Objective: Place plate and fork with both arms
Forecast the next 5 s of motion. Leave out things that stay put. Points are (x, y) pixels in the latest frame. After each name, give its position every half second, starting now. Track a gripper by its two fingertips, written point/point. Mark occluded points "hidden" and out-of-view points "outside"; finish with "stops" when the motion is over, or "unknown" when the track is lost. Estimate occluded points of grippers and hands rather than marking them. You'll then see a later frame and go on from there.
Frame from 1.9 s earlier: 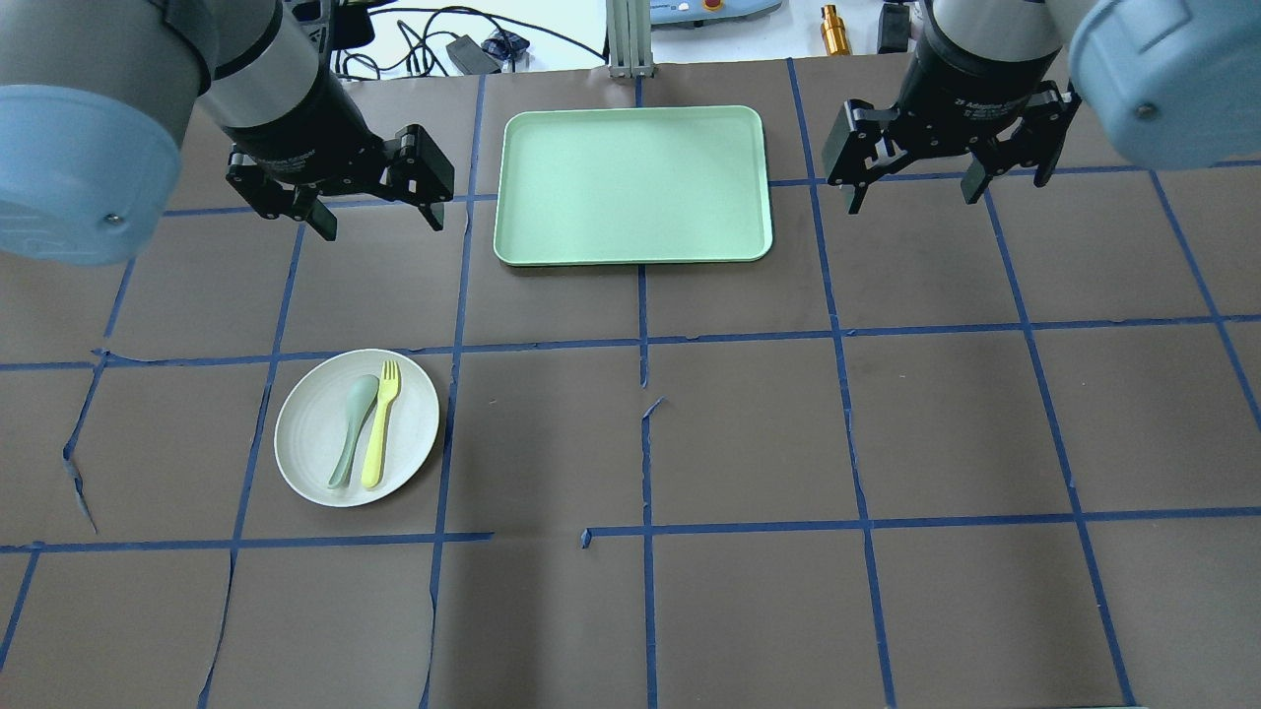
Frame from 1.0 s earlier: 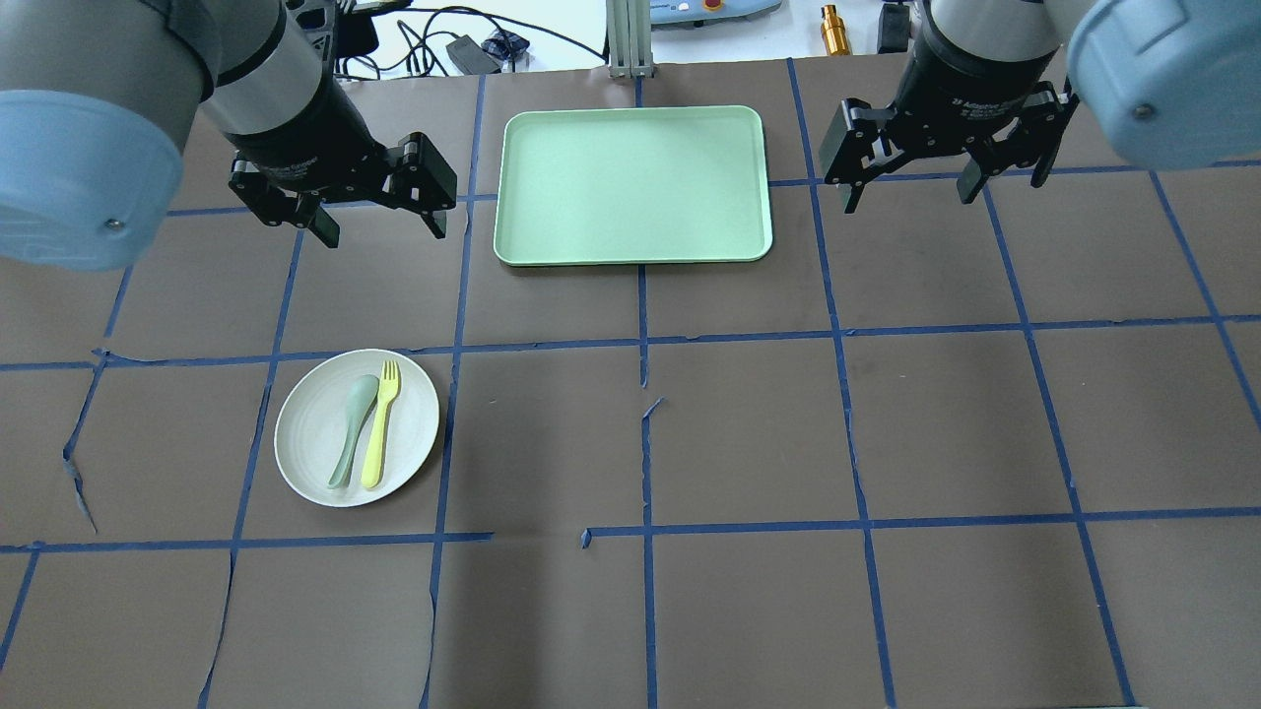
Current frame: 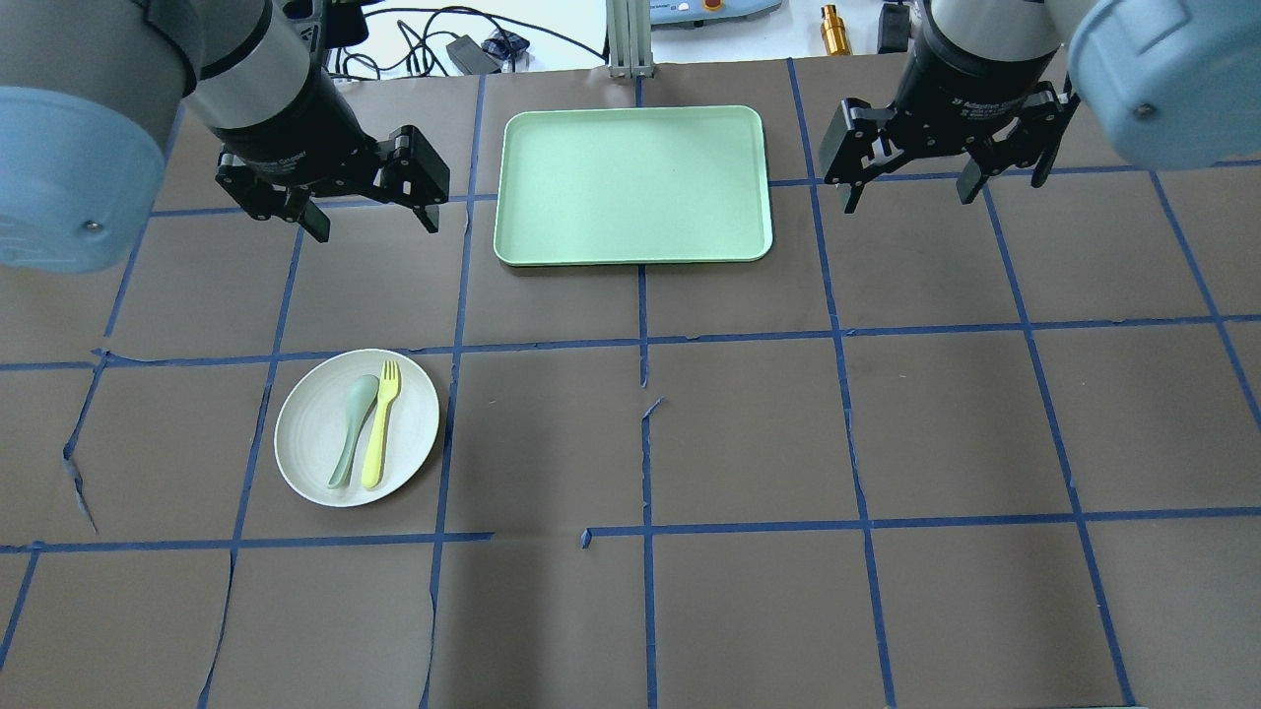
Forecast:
white round plate: (357, 427) (357, 427) (357, 427) (357, 427) (357, 427) (357, 427) (357, 426) (357, 425) (358, 425) (372, 416) (404, 374)
yellow plastic fork: (380, 423) (380, 423) (380, 423) (380, 423) (380, 423) (380, 423) (379, 422) (378, 421) (380, 421) (393, 412) (426, 372)
pale green spoon: (355, 427) (355, 427) (355, 427) (355, 427) (355, 427) (353, 427) (352, 426) (351, 425) (352, 425) (365, 416) (397, 378)
robot's left gripper: (331, 233)/(431, 222) (331, 235)/(431, 225) (331, 237)/(430, 227) (332, 240)/(431, 230) (325, 258)/(421, 250) (287, 348)/(364, 345) (283, 417)/(344, 417) (274, 431)/(331, 429) (278, 430)/(323, 428) (299, 428)/(306, 428) (327, 383)/(332, 382)

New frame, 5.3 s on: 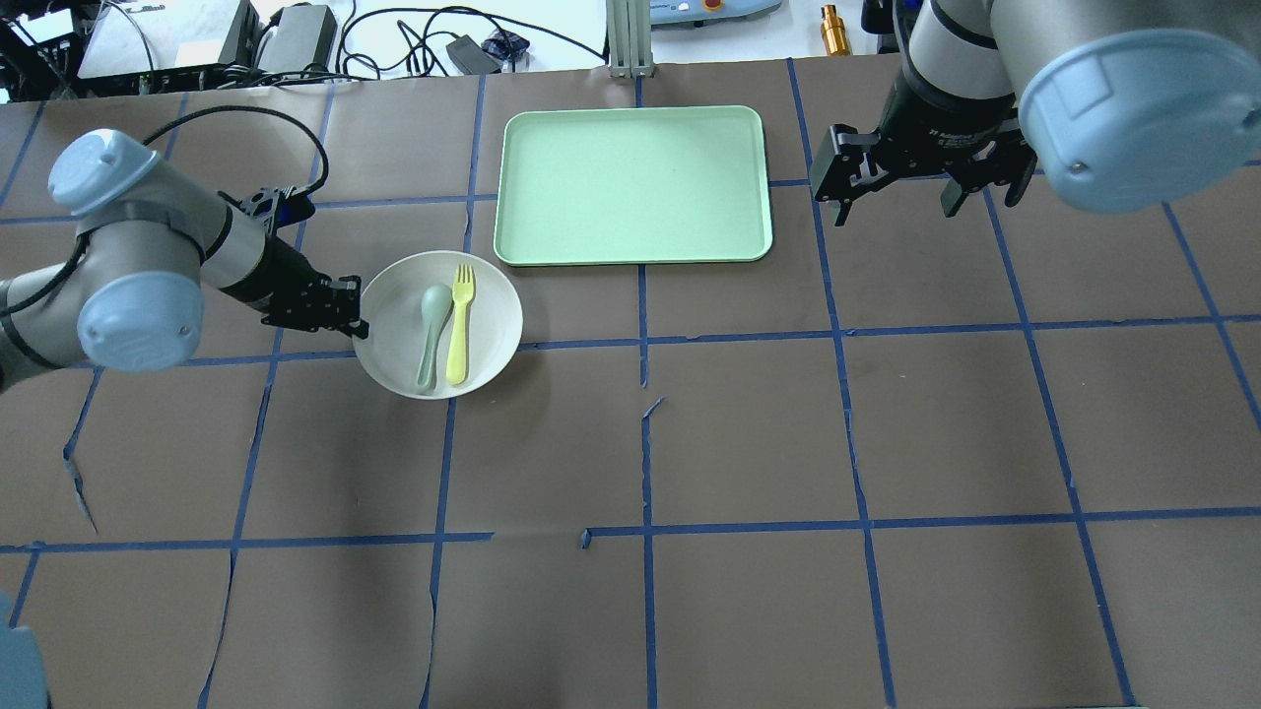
white round plate: (437, 325) (527, 250) (610, 181) (622, 178) (634, 174) stops
yellow plastic fork: (459, 325) (547, 252) (628, 185) (639, 181) (650, 177) stops
pale green spoon: (432, 333) (520, 260) (602, 193) (614, 189) (626, 185) stops
robot's left gripper: (360, 334)/(363, 333) (463, 243)/(466, 242) (540, 189)/(542, 188) (562, 181)/(565, 180) (569, 181)/(572, 180) (567, 174)/(581, 169) (485, 170)/(547, 155) (395, 194)/(475, 183) (347, 241)/(443, 229) (335, 246)/(434, 233) (335, 247)/(434, 234)
robot's right gripper: (843, 215)/(944, 208) (843, 215)/(944, 208) (841, 217)/(941, 211) (840, 218)/(940, 212) (842, 218)/(942, 211) (842, 218)/(943, 211) (843, 216)/(943, 209) (844, 217)/(945, 209) (844, 218)/(944, 211) (839, 210)/(939, 204) (788, 179)/(878, 171)

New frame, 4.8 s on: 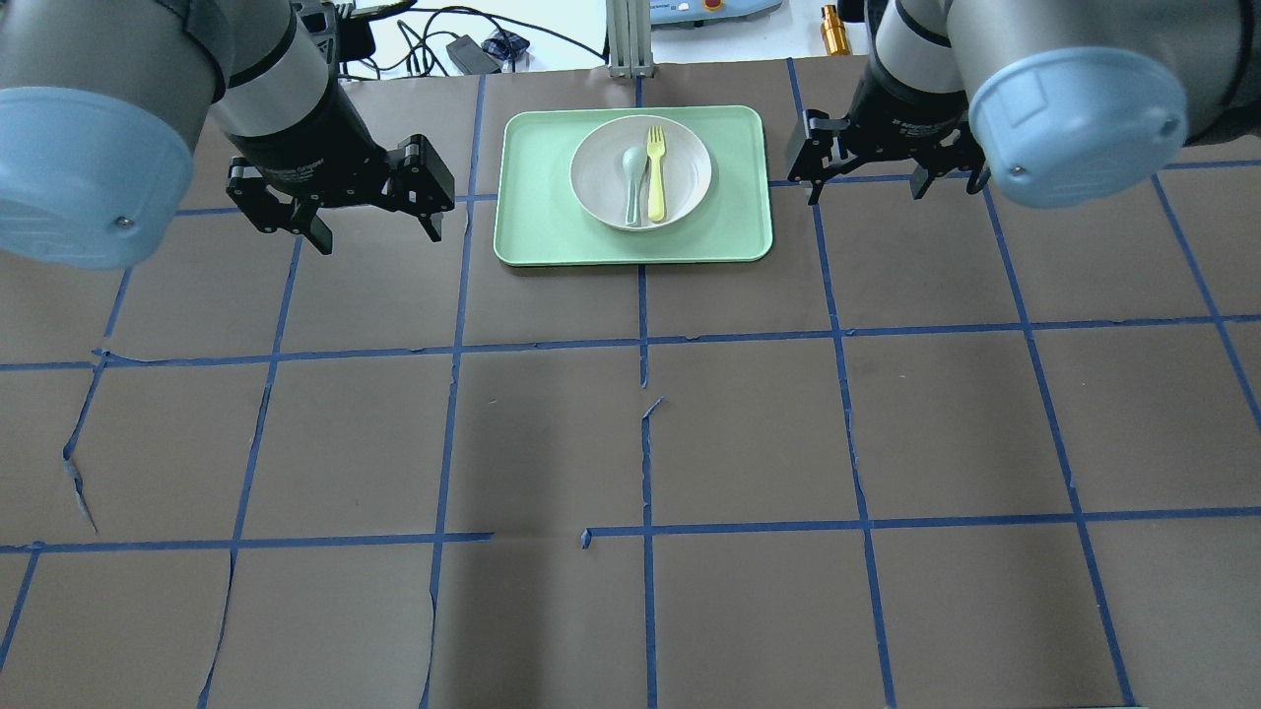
yellow plastic fork: (656, 175) (656, 175) (656, 175) (656, 175) (656, 175) (657, 175) (662, 171) (665, 168) (685, 152) (721, 152) (727, 178)
robot's right gripper: (817, 194)/(913, 190) (737, 155)/(817, 145) (678, 152)/(742, 145) (664, 161)/(707, 161) (650, 168)/(683, 169) (653, 177)/(679, 178) (656, 177)/(675, 178) (659, 164)/(670, 165) (684, 156)/(695, 155) (724, 166)/(735, 166) (727, 180)/(740, 180)

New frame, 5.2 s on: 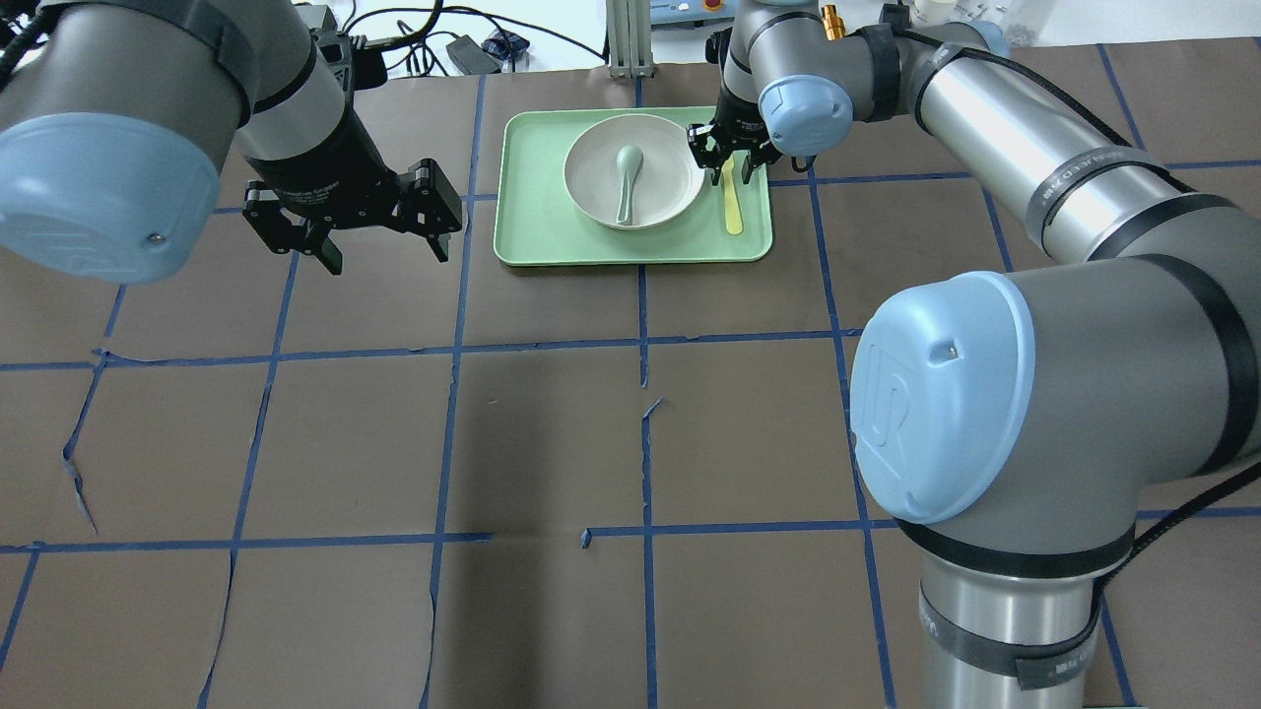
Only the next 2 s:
robot's right gripper: (721, 176)/(750, 174) (735, 146)/(804, 139) (802, 196)/(892, 190) (834, 240)/(935, 233) (834, 241)/(936, 235)

